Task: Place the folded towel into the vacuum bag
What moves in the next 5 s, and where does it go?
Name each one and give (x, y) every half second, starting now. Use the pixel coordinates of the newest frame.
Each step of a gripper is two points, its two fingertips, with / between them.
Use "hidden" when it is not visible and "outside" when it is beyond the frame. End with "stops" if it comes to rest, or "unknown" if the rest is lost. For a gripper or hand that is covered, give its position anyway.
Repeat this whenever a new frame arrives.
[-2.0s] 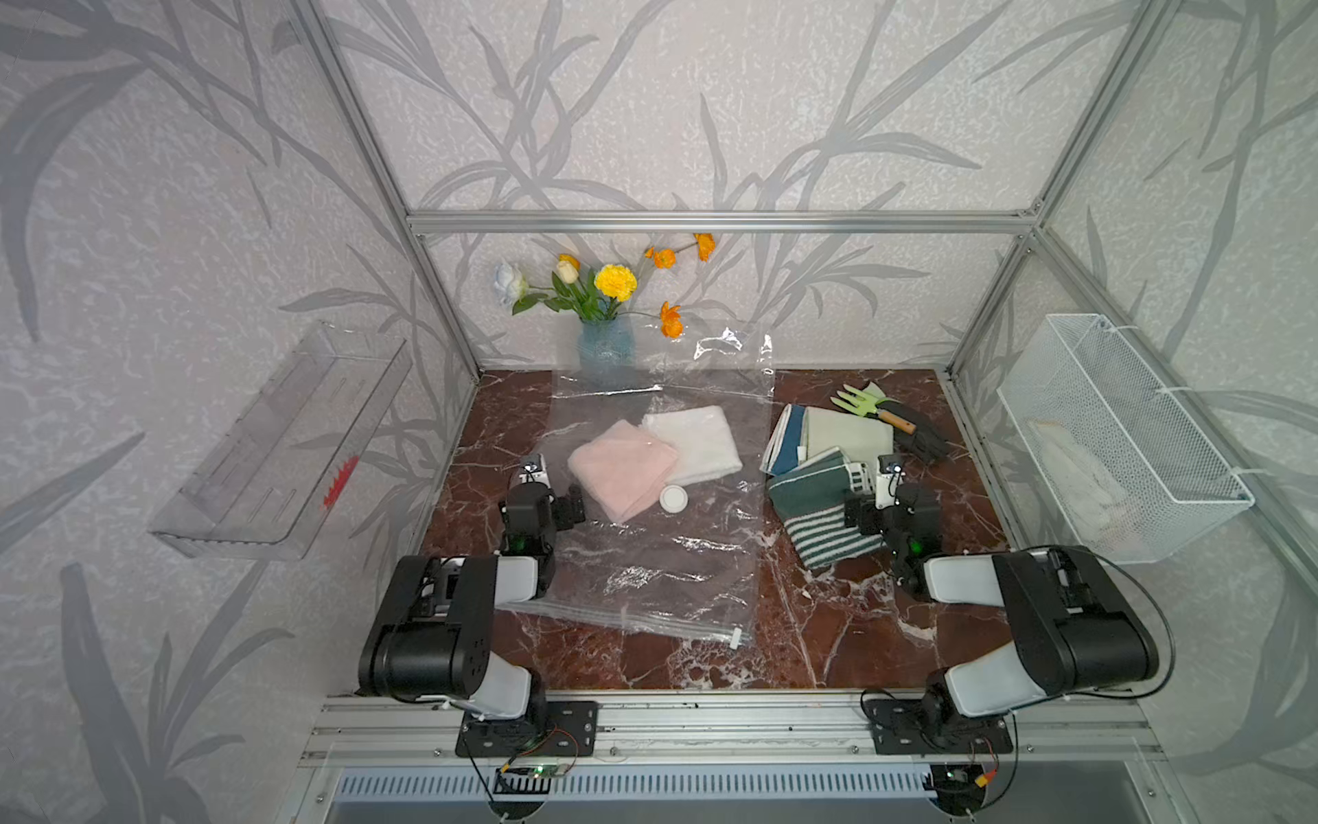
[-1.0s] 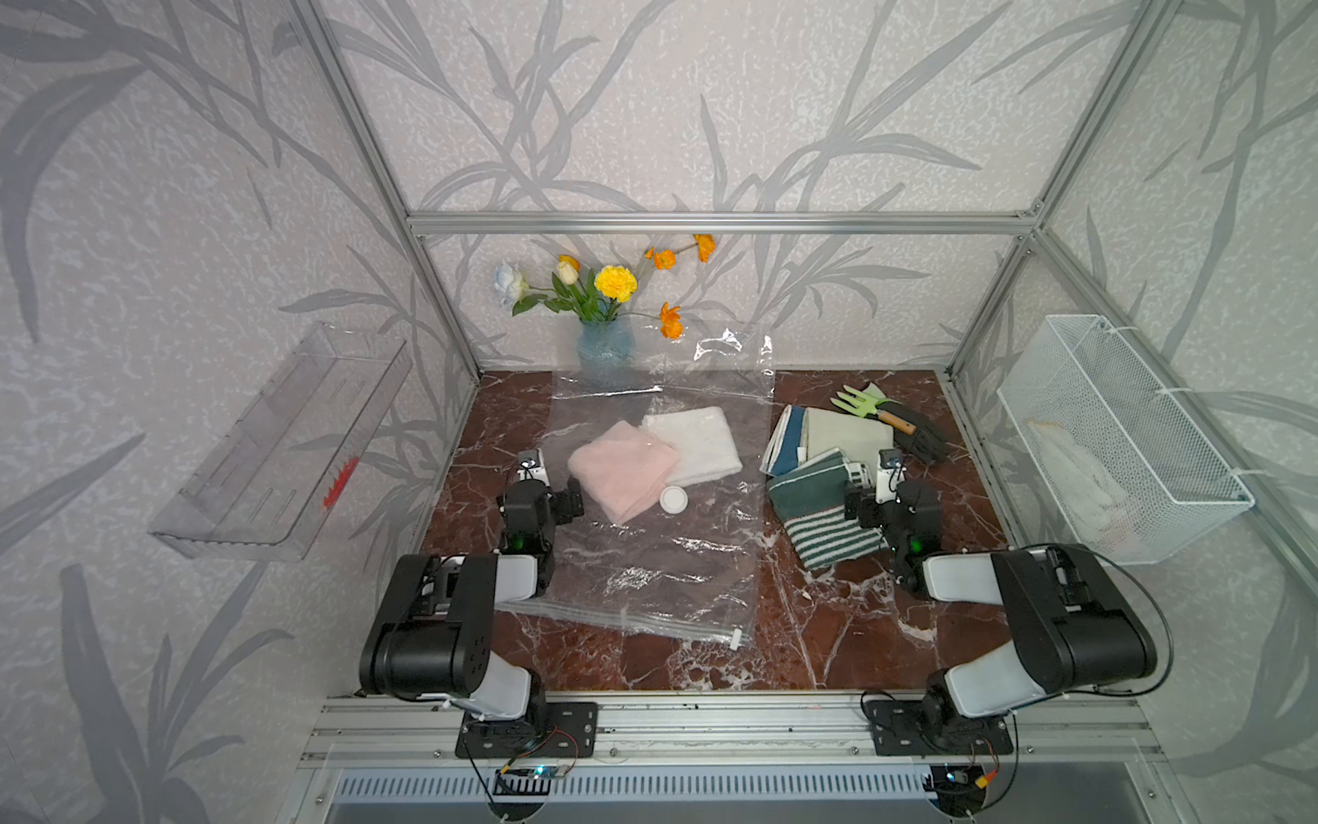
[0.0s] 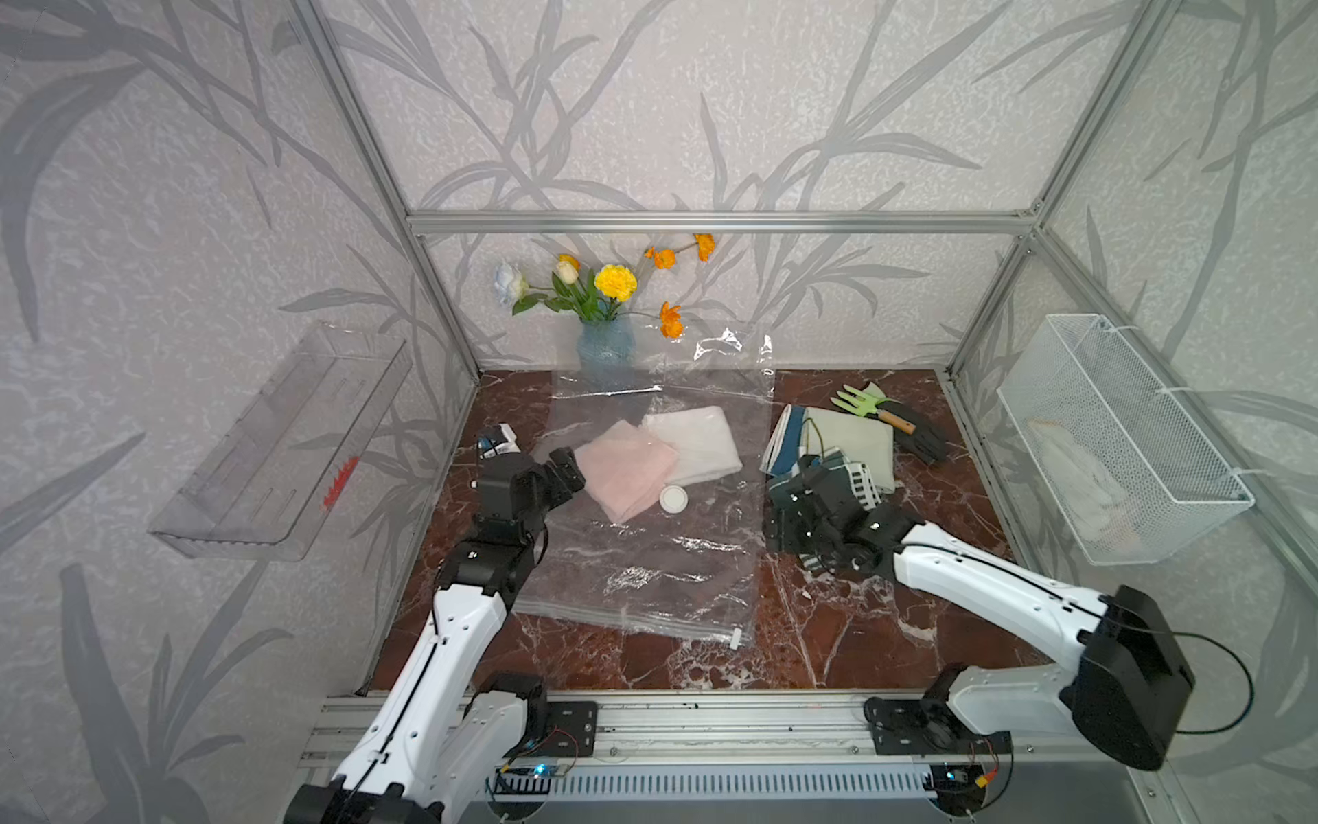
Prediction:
clear plastic vacuum bag: (647, 488) (643, 491) (640, 494) (636, 496) (636, 496) (634, 496) (639, 502) (711, 524) stops
robot's left gripper: (526, 476)/(569, 452) (572, 502)/(617, 480) (579, 513)/(621, 491) (538, 490)/(579, 462) (529, 492)/(569, 462) (543, 495)/(582, 466) (521, 463)/(563, 434) (530, 479)/(570, 451) (554, 495)/(590, 468) (568, 480)/(590, 457) (580, 460)/(581, 459)
robot's right gripper: (765, 527)/(809, 528) (730, 553)/(763, 555) (744, 542)/(747, 542) (790, 510)/(791, 510) (751, 530)/(778, 529) (737, 526)/(757, 527) (765, 496)/(766, 496) (835, 529)/(841, 530) (739, 502)/(762, 497) (706, 498)/(726, 496) (728, 505)/(747, 504)

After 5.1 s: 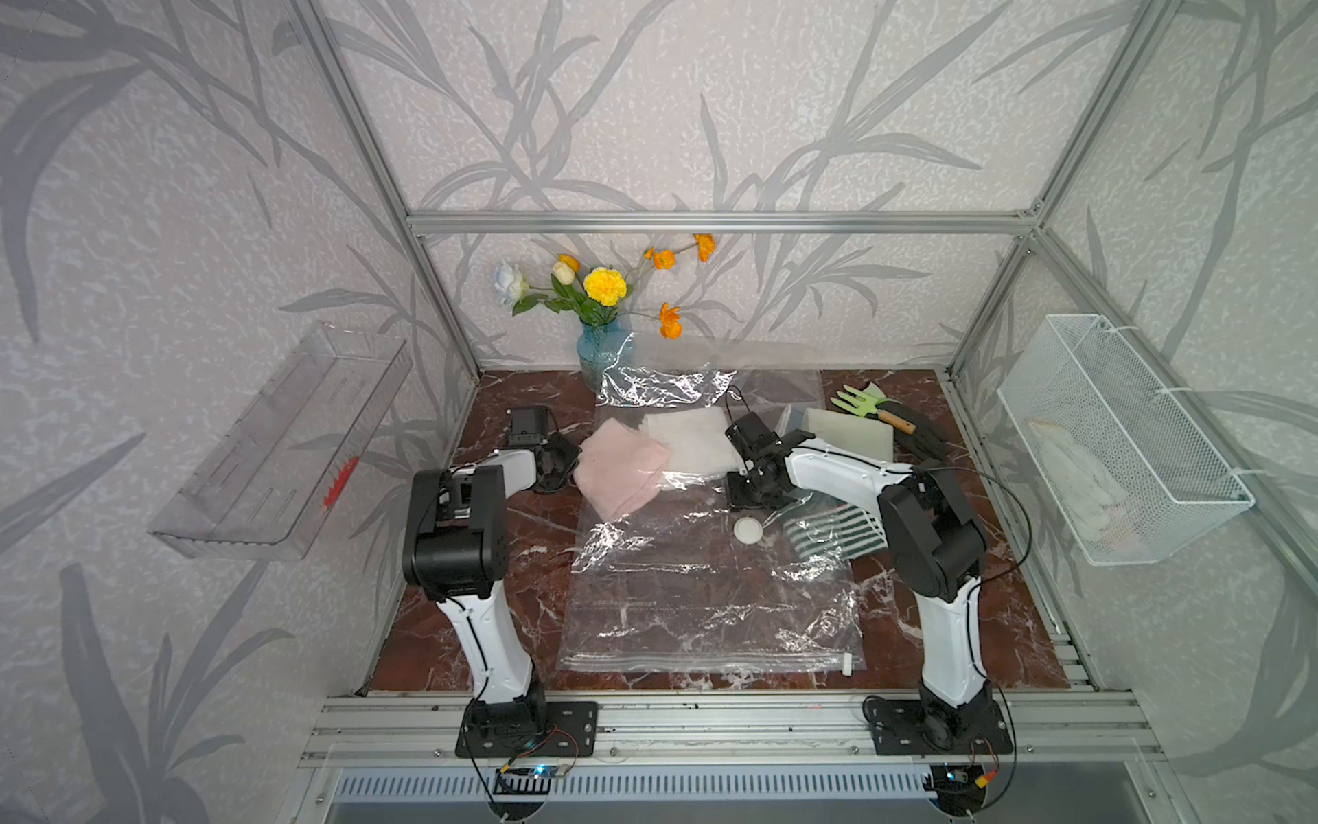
pink folded towel: (620, 468) (585, 443) (661, 443) (687, 493) (673, 495) (665, 498) stops
robot's left gripper: (571, 461)/(572, 459) (541, 372)/(543, 371) (683, 392)/(685, 391) (622, 477)/(635, 467) (614, 488)/(635, 473) (640, 517)/(655, 507) (641, 519)/(655, 508) (648, 522)/(660, 512) (637, 517)/(650, 507) (639, 524)/(649, 516) (624, 534)/(648, 515)
robot's right gripper: (729, 506)/(747, 506) (720, 509)/(739, 509) (760, 469)/(781, 473) (740, 498)/(762, 497) (692, 510)/(719, 508) (680, 502)/(697, 503) (688, 509)/(697, 510) (675, 515)/(684, 515) (682, 503)/(692, 498) (651, 522)/(682, 508) (672, 521)/(702, 514)

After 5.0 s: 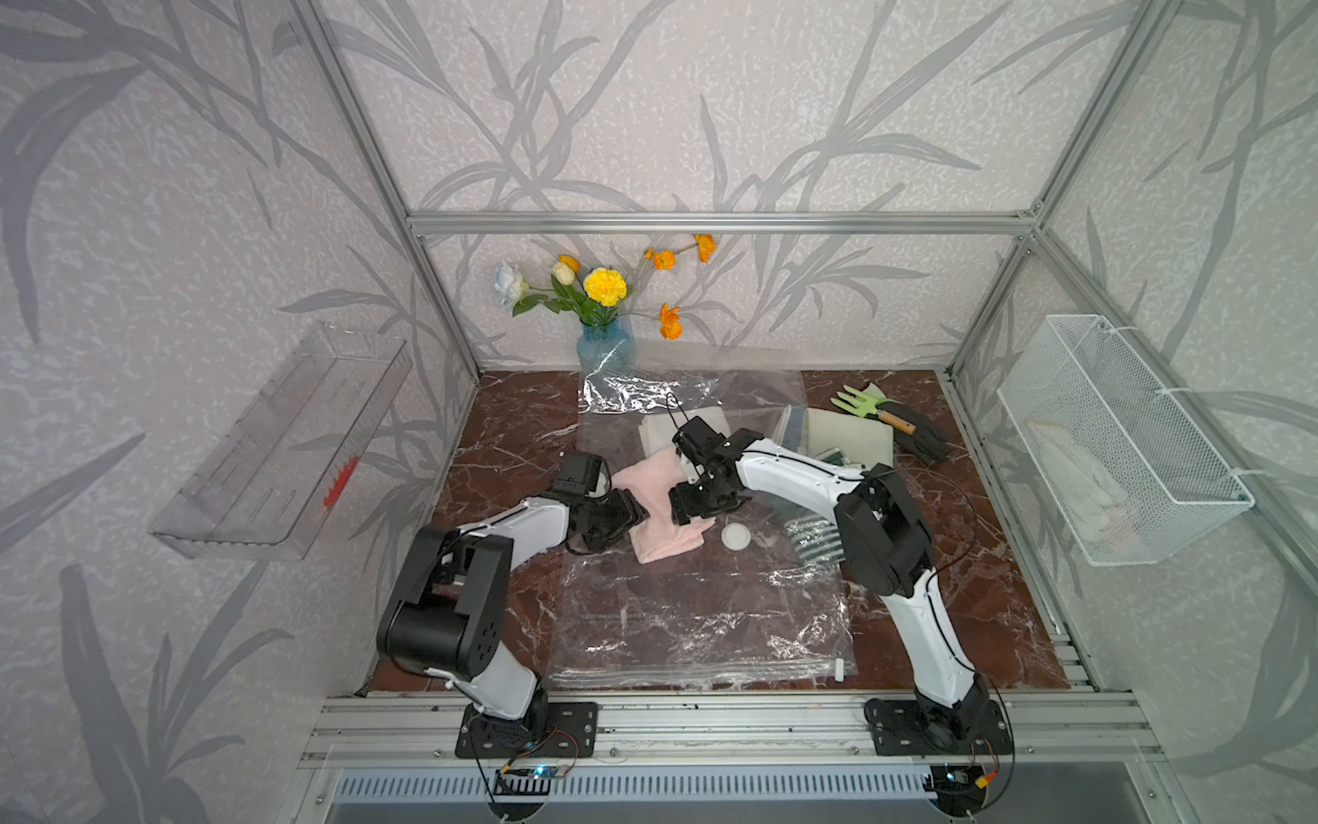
pink folded towel: (661, 507) (661, 499) (525, 525) (519, 530) stops
clear plastic vacuum bag: (698, 529) (698, 529) (698, 529) (698, 529) (698, 529) (698, 529) (687, 527) (658, 520) (630, 517) (614, 515) (614, 515)
yellow artificial flower: (605, 286) (605, 286) (605, 286) (605, 286) (605, 286) (605, 286) (606, 286) (607, 286) (588, 286) (578, 282) (577, 287)
robot's left gripper: (624, 534)/(648, 515) (639, 502)/(640, 501) (509, 513)/(511, 511) (483, 537)/(514, 515) (547, 466)/(582, 445) (568, 466)/(596, 448) (590, 441)/(591, 440) (526, 460)/(527, 459) (490, 458)/(491, 458) stops
robot's right gripper: (672, 521)/(702, 514) (663, 522)/(695, 518) (684, 514)/(717, 513) (691, 512)/(725, 508) (707, 500)/(741, 494) (700, 518)/(733, 512) (694, 518)/(726, 513) (751, 432)/(781, 432) (747, 432)/(764, 430) (722, 441)/(749, 440) (713, 452)/(728, 452)

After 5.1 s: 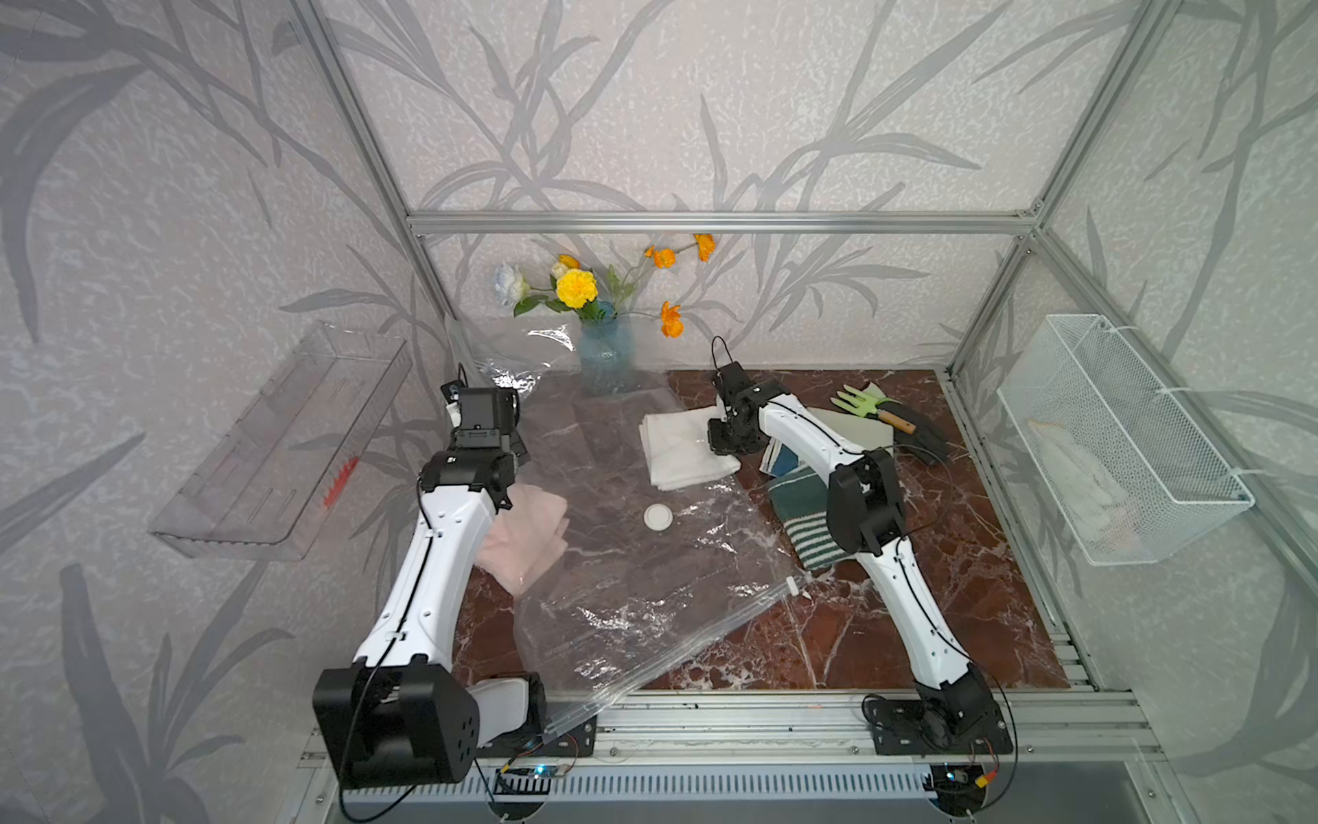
white folded towel: (690, 447) (752, 463) (815, 480) (828, 469) (737, 460) (698, 497) (707, 522) stops
clear plastic vacuum bag: (614, 515) (647, 522) (681, 529) (682, 530) (668, 531) stops
green striped towel: (828, 511) (839, 519) (850, 526) stops
robot's left gripper: (485, 450)/(486, 449) (493, 464)/(494, 463) (584, 454)/(585, 454) (586, 415)/(586, 415) (554, 451)/(576, 440) (567, 451)/(596, 440) (672, 524)/(687, 518) (688, 513)/(697, 508) (663, 530)/(671, 525) (659, 531)/(664, 527) (629, 538)/(635, 534)
robot's right gripper: (716, 451)/(724, 451) (758, 429)/(763, 428) (871, 491)/(876, 492) (868, 472)/(873, 473) (747, 421)/(752, 419) (734, 514)/(738, 514) (733, 512)/(738, 509) (698, 509)/(703, 507) (702, 522)/(710, 518) (671, 545)/(709, 524) (700, 525)/(714, 511)

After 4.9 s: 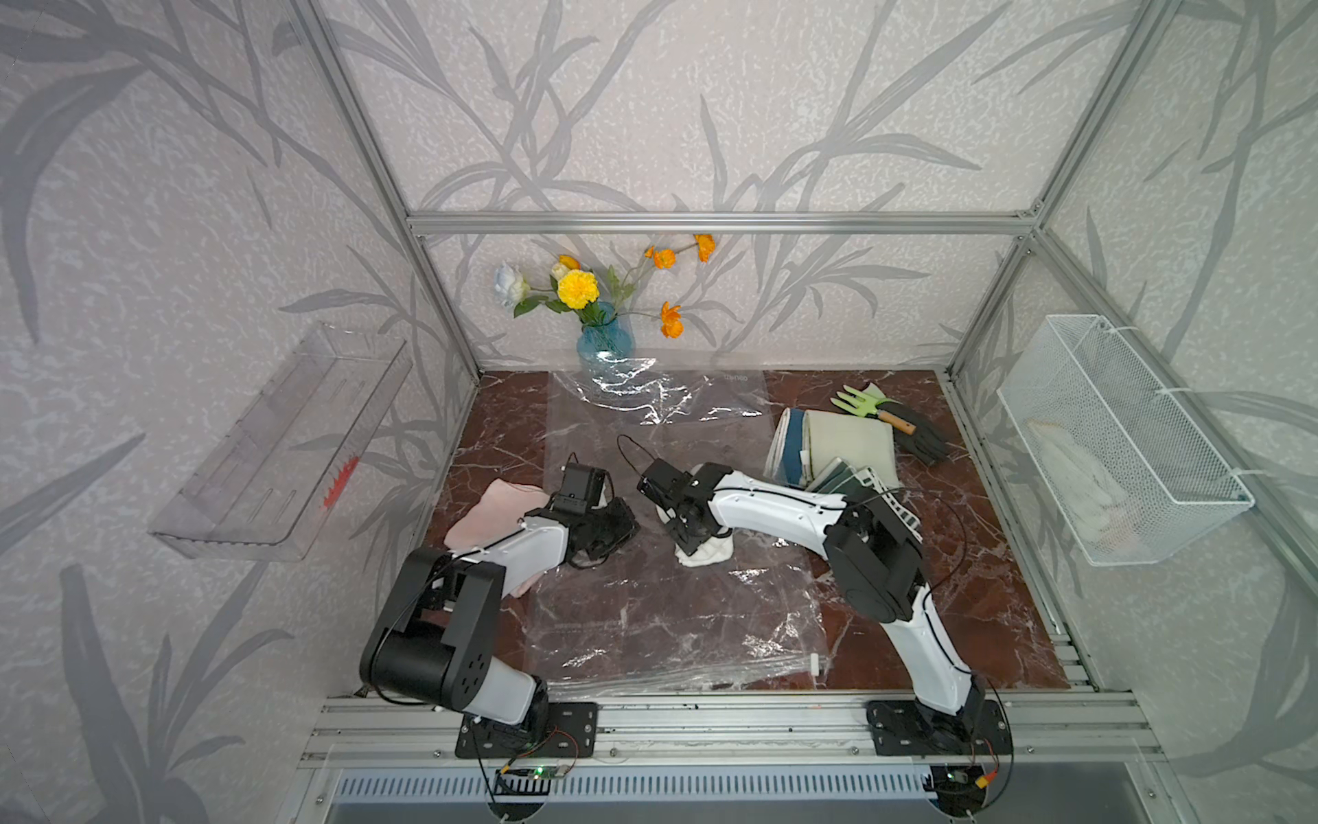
white folded towel: (698, 525) (719, 484) (721, 499) (727, 509) (751, 497) (760, 501) (760, 501) (761, 500) (762, 498) (765, 495) (774, 482)
clear plastic vacuum bag: (667, 531) (690, 507) (685, 493) (680, 480) (675, 471) stops
robot's left gripper: (632, 531)/(638, 527) (645, 529)/(651, 525) (651, 511)/(657, 507) (632, 516)/(656, 508) (673, 556)/(711, 572) (699, 545)/(730, 578) (703, 549)/(732, 585) (704, 555)/(730, 593) (695, 541)/(718, 579) (679, 551)/(697, 577) (685, 551)/(685, 551)
robot's right gripper: (690, 539)/(711, 520) (716, 484)/(728, 473) (735, 544)/(748, 537) (710, 511)/(723, 508) (732, 508)/(745, 506) (753, 509)/(765, 508) (757, 510)/(769, 509) (756, 510)/(768, 508) (758, 508)/(770, 506) (760, 506)/(772, 503) (768, 490)/(781, 487)

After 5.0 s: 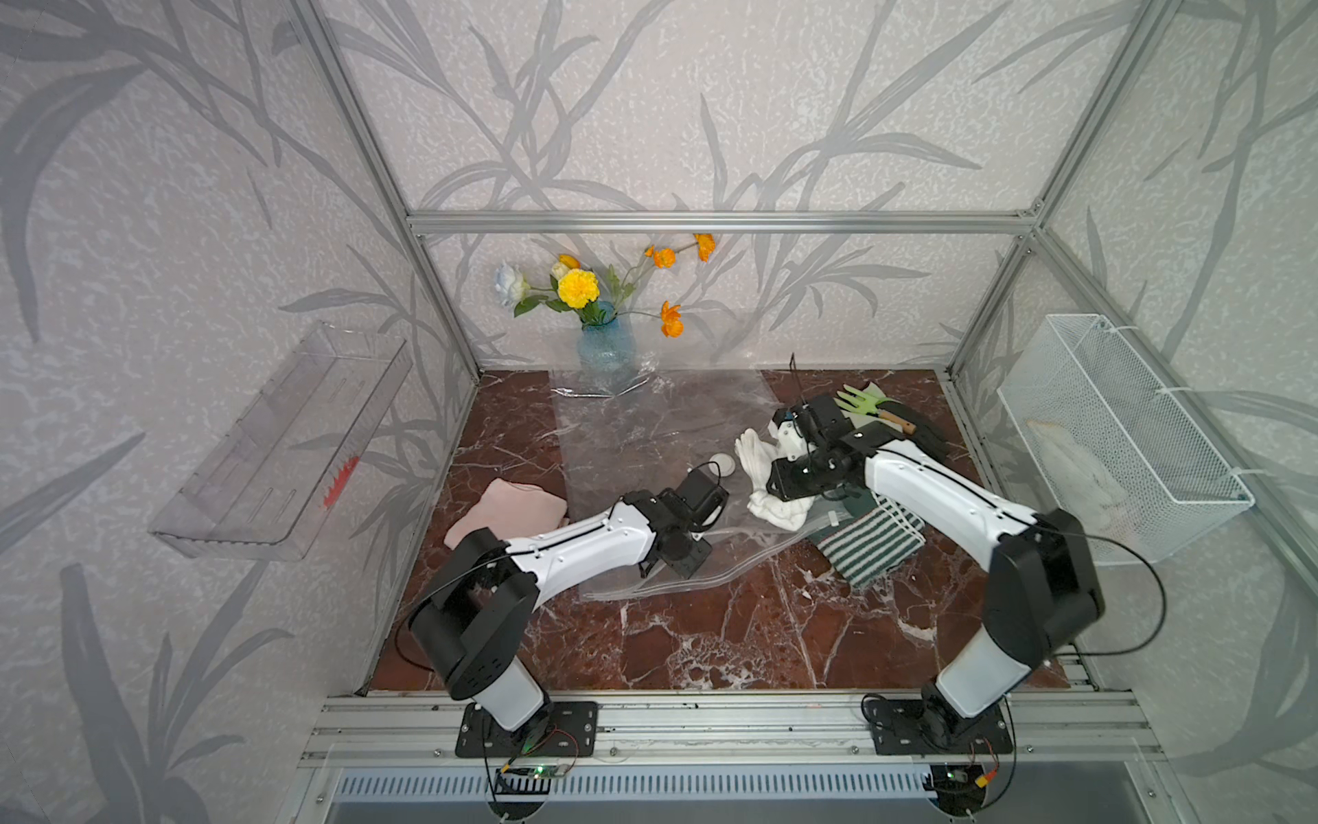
white folded towel: (774, 482) (762, 537) (727, 575) (725, 573) (717, 562) (719, 564) (693, 550) (681, 530) (689, 513) (708, 503) (708, 503)
clear plastic vacuum bag: (680, 463) (678, 459) (679, 457) (675, 458) (673, 461) (653, 463) (636, 463) stops
robot's left gripper: (685, 551)/(685, 551) (702, 515)/(703, 516) (703, 490)/(704, 490) (710, 496)/(711, 497) (704, 518)/(705, 518) (716, 523)/(717, 523) (716, 534)/(717, 534) (726, 534)/(727, 534) (717, 529)/(726, 534) (590, 506)/(629, 489) (547, 502)/(578, 477)
robot's right gripper: (768, 490)/(781, 487) (739, 568)/(749, 559) (725, 598)/(735, 591) (714, 582)/(725, 576) (727, 580)/(764, 570) (746, 589)/(766, 599) (706, 539)/(709, 542) (704, 544)/(718, 556) (713, 535)/(716, 537) (739, 526)/(742, 529) (739, 526)/(742, 529)

